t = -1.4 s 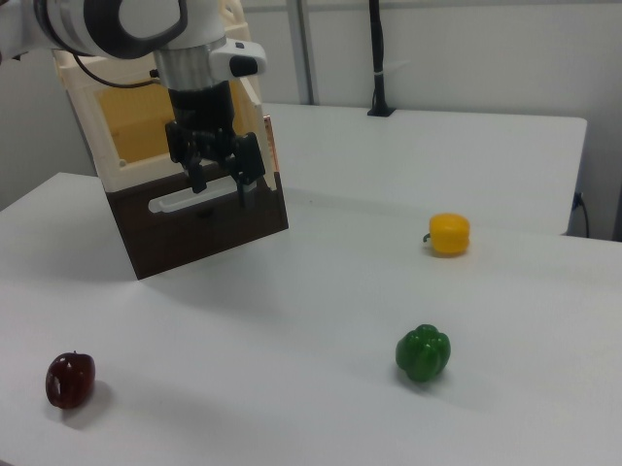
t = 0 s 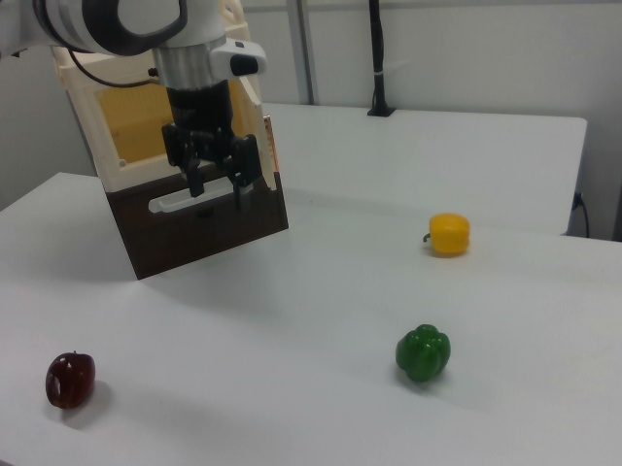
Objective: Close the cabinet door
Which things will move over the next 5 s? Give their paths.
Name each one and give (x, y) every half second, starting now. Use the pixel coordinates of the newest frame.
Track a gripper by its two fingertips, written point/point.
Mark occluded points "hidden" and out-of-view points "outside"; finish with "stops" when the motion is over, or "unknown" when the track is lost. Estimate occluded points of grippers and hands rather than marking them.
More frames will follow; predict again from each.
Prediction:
cream cabinet door with orange handle: (256, 123) (256, 123) (256, 123) (256, 123) (256, 123) (243, 125) (224, 126) (198, 118) (176, 113) stops
gripper: (244, 206)/(201, 195) (218, 213)/(210, 211) (217, 214)/(217, 214) (268, 200)/(267, 201) (329, 175)/(328, 175) (322, 138)/(321, 139) (292, 131)/(291, 132) (242, 136)/(242, 137) (191, 136)/(190, 136) (152, 137)/(151, 137) (146, 141)/(146, 141)

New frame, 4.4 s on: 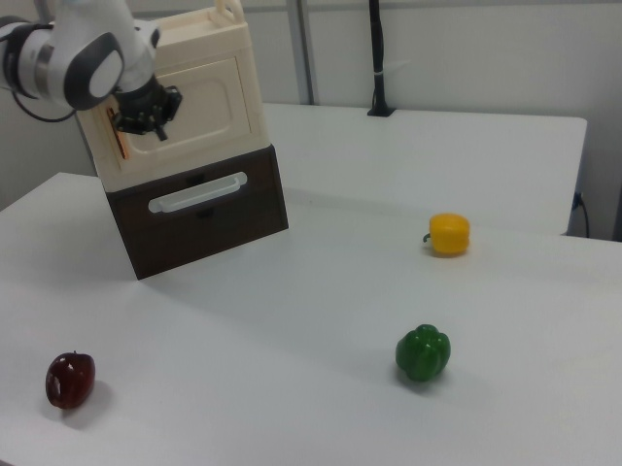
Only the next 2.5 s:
gripper: (164, 136)/(163, 137) (146, 139)/(146, 139) (152, 152)/(151, 152) (191, 182)/(185, 182) (229, 207)/(196, 198) (251, 205)/(206, 189)

